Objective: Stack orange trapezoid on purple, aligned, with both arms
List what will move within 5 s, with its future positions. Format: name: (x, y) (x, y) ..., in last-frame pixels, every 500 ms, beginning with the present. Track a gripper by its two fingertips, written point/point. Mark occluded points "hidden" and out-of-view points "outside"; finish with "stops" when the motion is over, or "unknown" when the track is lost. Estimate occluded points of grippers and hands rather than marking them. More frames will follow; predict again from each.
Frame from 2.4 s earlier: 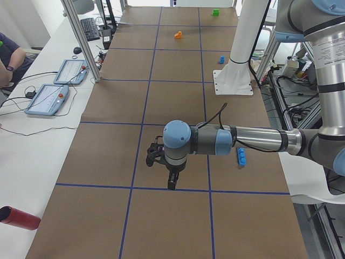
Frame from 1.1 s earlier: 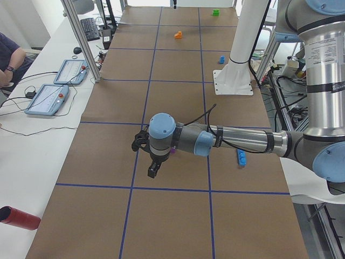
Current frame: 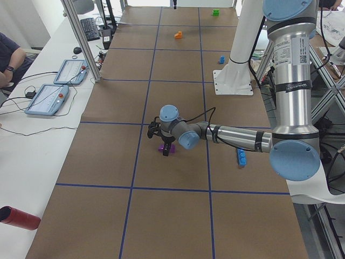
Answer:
purple trapezoid block: (167, 148) (167, 148) (167, 147) (166, 138) (165, 112) (170, 92) (172, 82) (173, 80) stops
robot's left gripper: (167, 155)/(170, 141) (167, 153)/(171, 141) (168, 152)/(170, 145) (167, 143)/(169, 138) (166, 114)/(167, 110) (172, 89)/(173, 85) (174, 80)/(174, 77) (174, 81)/(175, 78) (175, 81)/(175, 78) stops

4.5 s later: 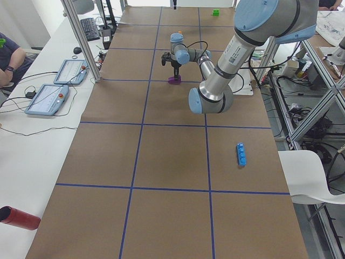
orange trapezoid block: (178, 35) hidden hidden hidden (178, 35) (178, 35) (178, 35) (177, 36) (175, 39) (172, 41) (173, 50)
robot's left gripper: (176, 81)/(177, 78) (177, 81)/(178, 78) (177, 79)/(178, 73) (176, 85)/(179, 76) (168, 106)/(175, 95) (165, 112)/(174, 101) (165, 113)/(174, 102) (165, 113)/(174, 102) (163, 123)/(171, 111) (154, 143)/(164, 130) (156, 161)/(166, 145)
robot's right gripper: (177, 12)/(177, 8) (177, 12)/(177, 8) (177, 13)/(176, 9) (177, 21)/(176, 17) (179, 30)/(179, 25) (179, 36)/(180, 32) (181, 39)/(181, 35) (180, 39)/(180, 37) (177, 38)/(177, 37) (173, 41)/(173, 39) (176, 53)/(176, 51)

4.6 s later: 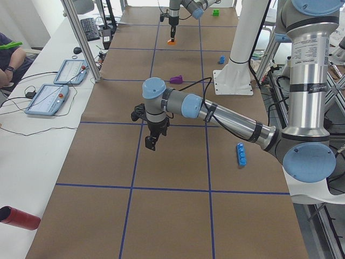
orange trapezoid block: (171, 42) (174, 52) (176, 62) (178, 72) stops
robot's left gripper: (153, 149)/(164, 135) (158, 162)/(168, 146) stops
robot's right gripper: (173, 43)/(174, 42) (176, 57)/(177, 55) (179, 68)/(179, 65) (179, 73)/(179, 70) stops

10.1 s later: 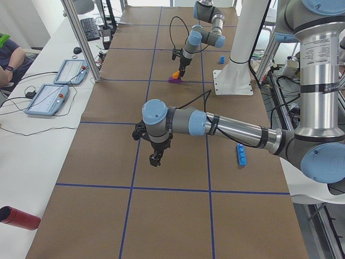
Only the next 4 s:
robot's left gripper: (159, 164)/(168, 148) (159, 164)/(169, 148) (162, 173)/(167, 154) (165, 180)/(168, 160) (165, 180)/(168, 159) stops
robot's right gripper: (178, 79)/(179, 72) (175, 76)/(176, 68) (167, 59)/(170, 53) (162, 35)/(162, 28) (167, 12)/(165, 6) outside outside stops

